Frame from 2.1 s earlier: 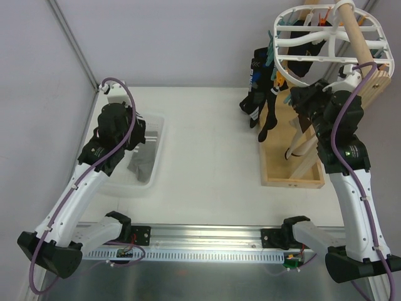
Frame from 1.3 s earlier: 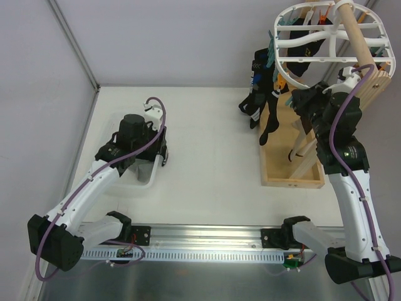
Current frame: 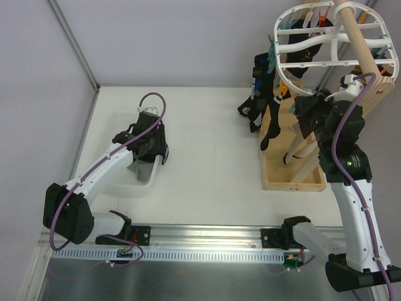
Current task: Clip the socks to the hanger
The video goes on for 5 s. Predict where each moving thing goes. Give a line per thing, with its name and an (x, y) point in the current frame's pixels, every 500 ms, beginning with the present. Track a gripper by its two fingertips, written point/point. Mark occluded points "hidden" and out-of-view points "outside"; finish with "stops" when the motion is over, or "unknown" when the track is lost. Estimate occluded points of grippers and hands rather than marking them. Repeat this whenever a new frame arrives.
robot's left gripper: (151, 147)/(163, 147) (157, 144)/(158, 144) (144, 139)/(145, 139) (142, 149)/(142, 149) (133, 153)/(146, 150) (132, 151)/(151, 150) (151, 152)/(168, 162) (156, 149)/(165, 163) (158, 148)/(163, 160) (158, 148)/(163, 158) (157, 149)/(160, 154)

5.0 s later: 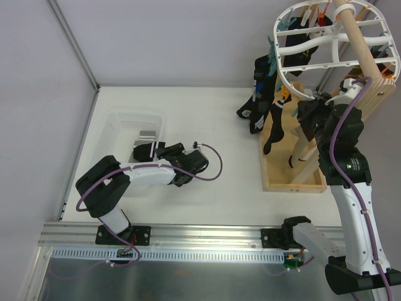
black sock with white stripes: (148, 152) (151, 150) (155, 149) (156, 153) (158, 153) (159, 153) (161, 152) (166, 150) (172, 149) (213, 143) (248, 140)
white plastic basket: (127, 152) (129, 151) (133, 150) (135, 150) (137, 150) (138, 152) (140, 152) (143, 152) stops
grey sock with white stripes: (142, 157) (145, 156) (148, 155) (149, 156) (151, 156) (153, 157) (155, 157) (158, 158) stops
teal clip: (296, 110) (296, 110) (296, 110) (296, 110) (296, 110) (296, 110) (295, 110) (294, 109) (292, 109) (286, 105) (283, 104)
robot's left gripper: (157, 149)/(160, 155) (160, 147)/(161, 148) (163, 149)/(164, 150) (164, 153)/(166, 155) (166, 154)/(169, 157) (169, 154)/(171, 155) (167, 147)/(168, 148) (170, 149)/(171, 149) (179, 145)/(180, 145) (210, 129)/(211, 130) (250, 129)/(250, 130)
robot's right gripper: (302, 103)/(304, 104) (302, 103)/(304, 104) (302, 103)/(304, 103) (302, 103)/(304, 103) (301, 103)/(303, 103) (301, 103)/(303, 103) (299, 102)/(301, 103) (299, 102)/(301, 103) (297, 101)/(298, 102) (289, 97)/(290, 97) (286, 96)/(287, 96)

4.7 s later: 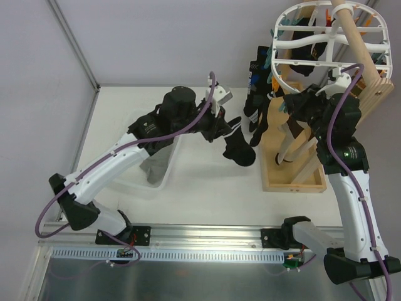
black sock with white stripes: (238, 146) (257, 135) (261, 131) (267, 131) (266, 131) (267, 129) (270, 131) (275, 134) (275, 139) (272, 137) (278, 136)
robot's left gripper: (231, 128)/(232, 129) (260, 127)/(261, 127) (266, 121)/(267, 122) (273, 119)/(274, 120) (272, 119)/(273, 120) (276, 118)/(277, 119) (277, 115)/(278, 116) (280, 118)/(281, 119) (282, 115)/(283, 116) stops

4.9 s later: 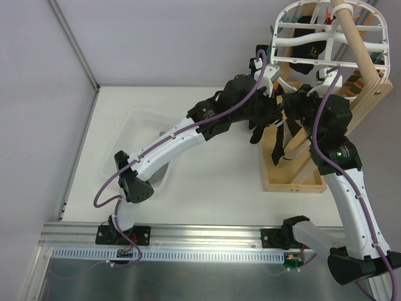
black sock with white stripes: (279, 135) (274, 137) (274, 132) (276, 127) (282, 124) (279, 126) stops
teal clip: (282, 104) (282, 104) (284, 103) (287, 102) (290, 100) stops
robot's left gripper: (281, 114)/(282, 115) (281, 114)/(282, 115) (278, 116)/(279, 117) (259, 111)/(275, 120) (180, 101)/(202, 104) (128, 130)/(148, 124) (129, 138)/(148, 133) (129, 139)/(148, 133) (129, 138)/(149, 135) (124, 134)/(146, 135) (124, 143)/(146, 147)
robot's right gripper: (286, 94)/(288, 95) (283, 94)/(290, 95) (279, 96)/(298, 98) (280, 100)/(304, 105) (280, 110)/(305, 110) (268, 141)/(289, 137) (275, 147)/(298, 143) (272, 143)/(296, 139) (274, 142)/(297, 138) (277, 142)/(301, 138) (274, 155)/(297, 151)

